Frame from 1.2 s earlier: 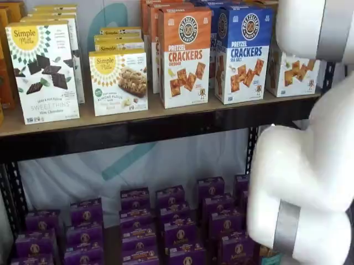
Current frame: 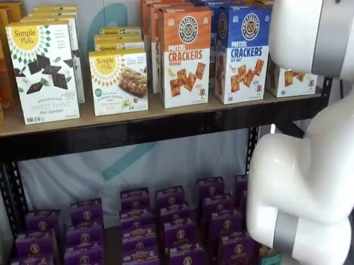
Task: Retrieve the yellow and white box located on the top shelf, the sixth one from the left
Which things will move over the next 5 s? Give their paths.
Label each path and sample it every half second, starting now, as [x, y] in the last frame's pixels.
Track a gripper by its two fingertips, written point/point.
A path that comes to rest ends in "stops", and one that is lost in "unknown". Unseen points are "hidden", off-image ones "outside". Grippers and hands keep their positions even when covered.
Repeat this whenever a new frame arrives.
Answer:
robot gripper: [285, 49]/[332, 45] [285, 45]/[330, 42] [285, 43]/[328, 40] [285, 41]/[326, 38] [285, 39]/[325, 36] stops

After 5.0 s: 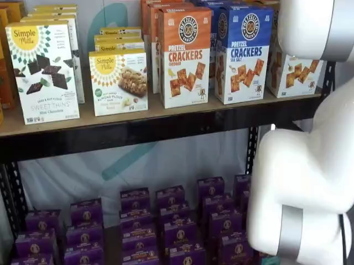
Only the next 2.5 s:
yellow and white pretzel cracker box: [296, 50] [295, 47] [299, 44] [302, 54] [306, 63] [308, 68]
robot gripper: [288, 39]/[322, 36] [288, 36]/[322, 34] [291, 34]/[326, 31] [294, 43]/[332, 40] [298, 52]/[337, 49] [300, 57]/[341, 55]

